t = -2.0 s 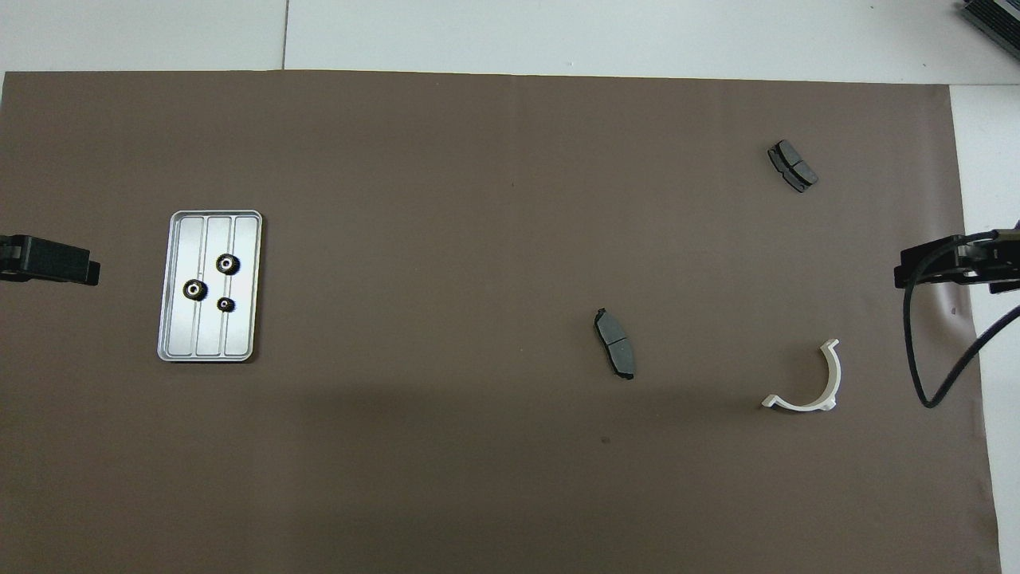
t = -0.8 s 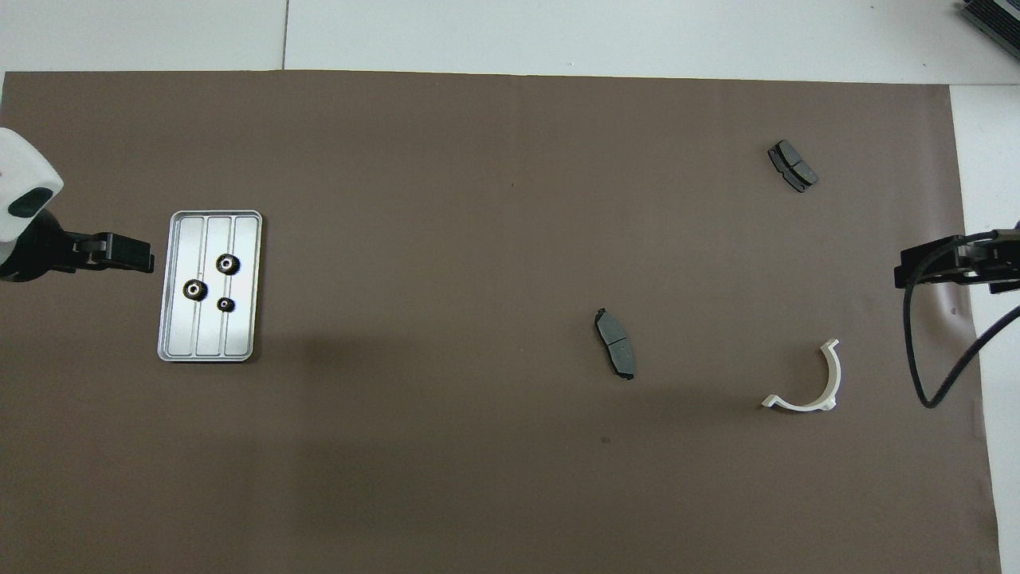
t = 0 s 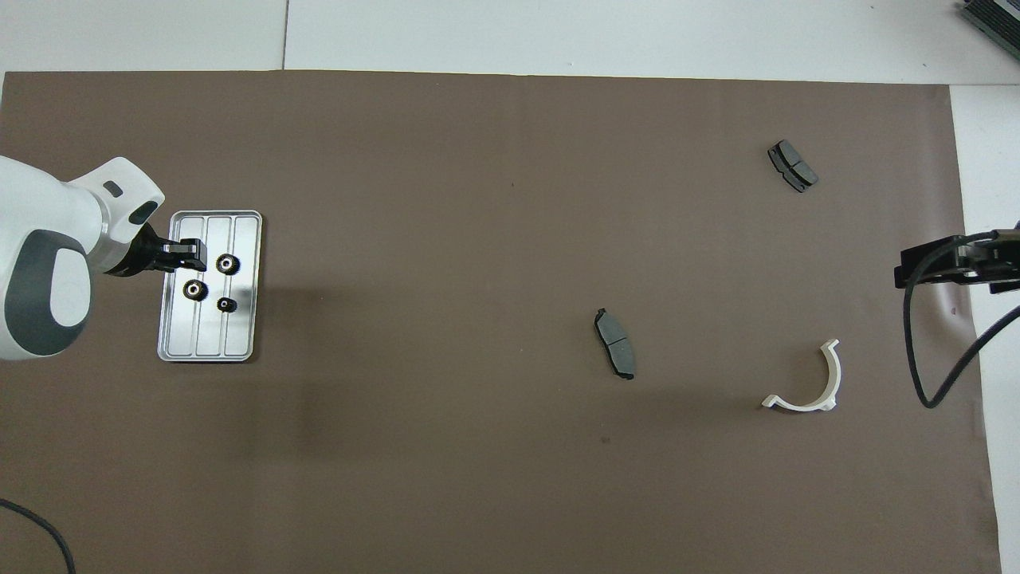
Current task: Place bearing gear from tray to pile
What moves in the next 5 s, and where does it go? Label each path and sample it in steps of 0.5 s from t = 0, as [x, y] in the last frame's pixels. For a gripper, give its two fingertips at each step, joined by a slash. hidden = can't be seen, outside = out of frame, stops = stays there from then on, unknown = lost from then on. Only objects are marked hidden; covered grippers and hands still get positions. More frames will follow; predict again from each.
black bearing gear: [228, 263] [228, 263] [228, 263] [228, 263] [228, 262] [243, 253] [349, 244] [482, 282] hidden hidden [481, 316]
robot's left gripper: [198, 259]/[167, 261] [239, 253]/[205, 256] [238, 250]/[204, 253] [240, 254]/[209, 257] [236, 257]/[216, 259] [232, 244]/[211, 246] [348, 251]/[327, 258] [465, 292]/[444, 300] [489, 306]/[469, 313] [506, 284]/[458, 301] [370, 242]/[321, 250]

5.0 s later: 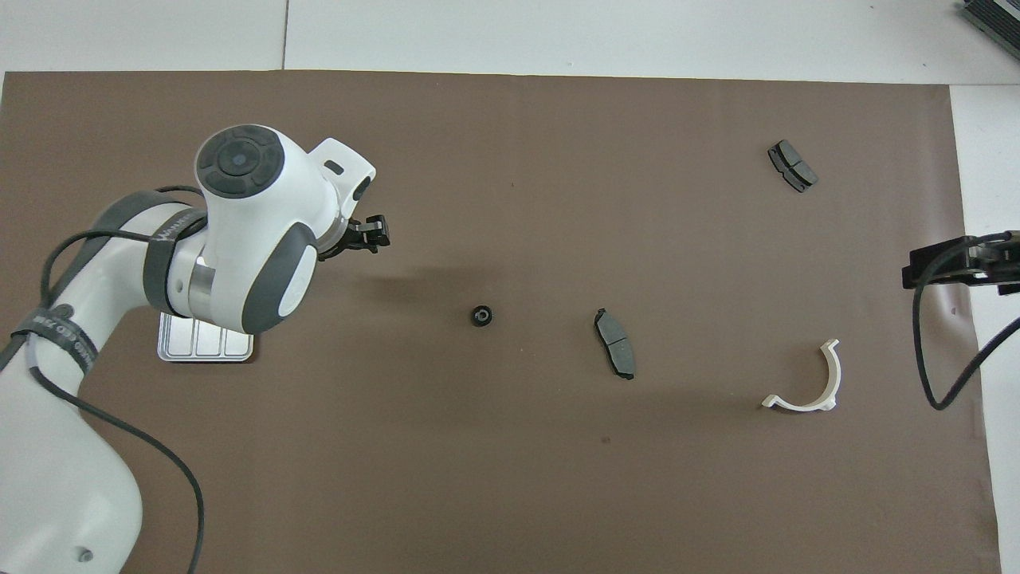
small black bearing gear: hidden [226, 305] [226, 305] [226, 305] [226, 305] [227, 304] [231, 294] [263, 268] [354, 266] [437, 279] hidden
robot's left gripper: [366, 241]/[317, 249] [261, 253]/[217, 251] [234, 279]/[192, 277] [233, 290]/[195, 287] [236, 299]/[202, 297] [236, 300]/[209, 299] [229, 295]/[215, 295] [253, 262]/[238, 263] [342, 267]/[327, 270] [428, 279]/[413, 283] [503, 307]/[488, 311]
robot's right gripper: [1002, 281]/[912, 276] [854, 257]/[775, 263] [638, 261]/[573, 259] [532, 303]/[474, 305] [519, 302]/[464, 306] [513, 308]/[460, 312] [510, 310]/[467, 314] [505, 311]/[472, 313] [503, 307]/[483, 309] [601, 261]/[578, 264] [759, 229]/[736, 232]

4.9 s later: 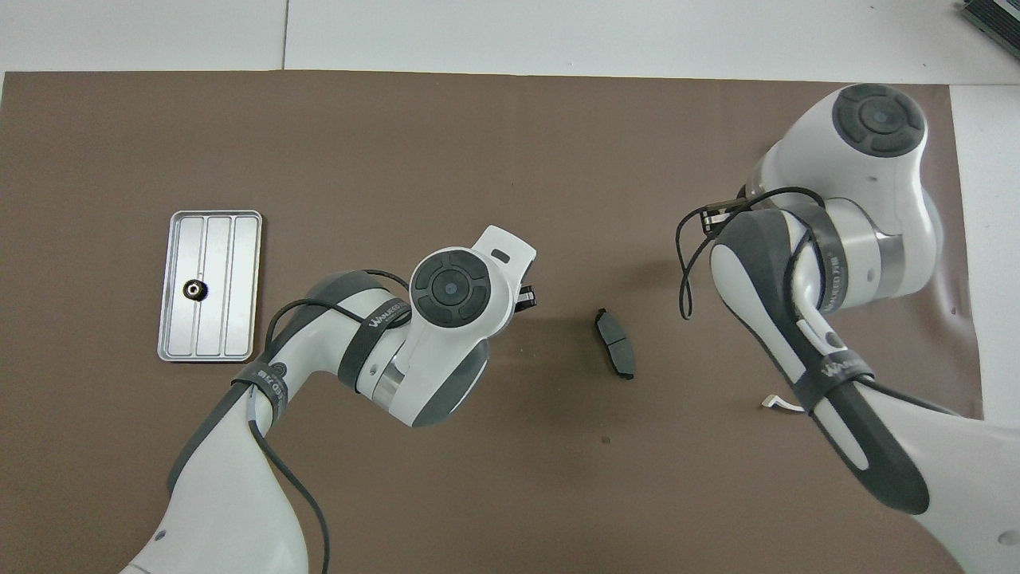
black bearing gear: [194, 290] [194, 290] [194, 290] hidden [194, 290] [194, 290] [194, 290] [194, 290] [198, 286] [240, 260] [363, 265]
robot's left gripper: [499, 304]/[485, 308] [517, 301]/[487, 309] [433, 255]/[398, 264] [297, 243]/[260, 247] [211, 257]/[170, 258] [216, 271]/[172, 273] [210, 284]/[170, 286] [209, 287]/[177, 289] [204, 287]/[183, 288] [239, 256]/[216, 259] [355, 270]/[333, 274]
robot's right gripper: [745, 229]/[722, 232] [799, 226]/[778, 228] [790, 219]/[759, 220] [755, 219]/[697, 223] [612, 268]/[552, 270] [524, 315]/[468, 316] [528, 314]/[476, 315] [522, 318]/[479, 319] [515, 318]/[486, 319] [511, 317]/[491, 318] [509, 317]/[495, 317]

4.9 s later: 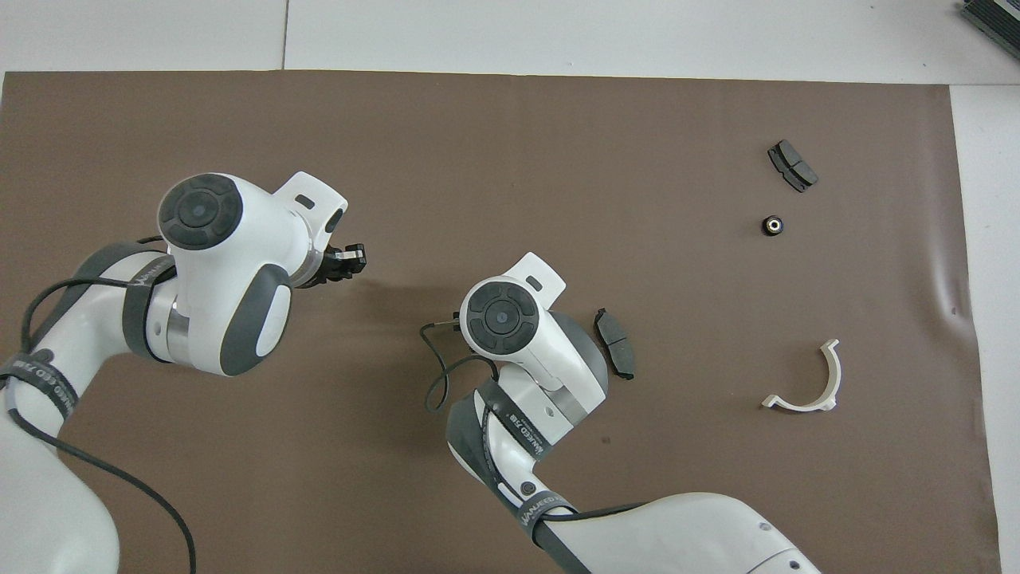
black bearing gear: [352, 263] [444, 276] hidden hidden [489, 292] [489, 292] hidden hidden hidden hidden hidden
robot's left gripper: [343, 267]/[322, 271] [426, 279]/[405, 285] [494, 290]/[474, 296] [508, 273]/[461, 287] [403, 240]/[340, 255] [235, 241]/[165, 244] [145, 238]/[64, 241] [134, 261]/[49, 264] [135, 262]/[50, 265] [124, 254]/[38, 258] [71, 212]/outside
robot's right gripper: [509, 317]/[495, 317] [584, 279]/[569, 279] [719, 211]/[704, 212] [720, 198]/[707, 199] [728, 198]/[694, 199] [709, 202]/[652, 203] [582, 259]/[523, 258] [519, 298]/[463, 297] [523, 291]/[469, 290] [519, 291]/[472, 290] [508, 288]/[485, 288]

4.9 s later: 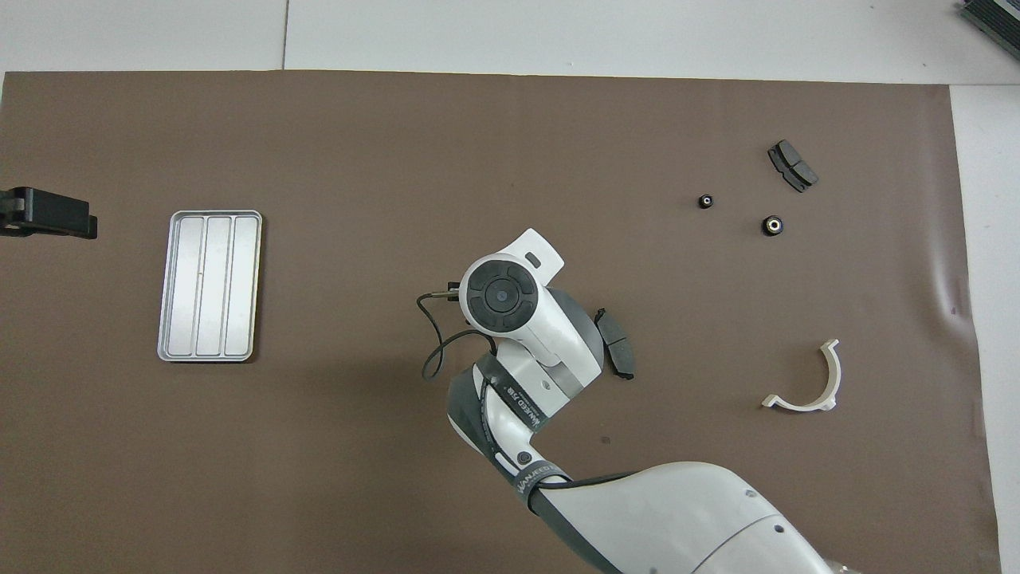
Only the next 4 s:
robot's left gripper: [81, 225]/outside [81, 191]/outside [117, 196]/[26, 196] stops
robot's right gripper: [511, 289]/[483, 288] [509, 286]/[489, 286] [619, 243]/[596, 243] [733, 258]/[711, 261] [759, 276]/[738, 280] [771, 275]/[726, 283] [811, 244]/[748, 241] [913, 245]/[838, 236] outside/[942, 274]

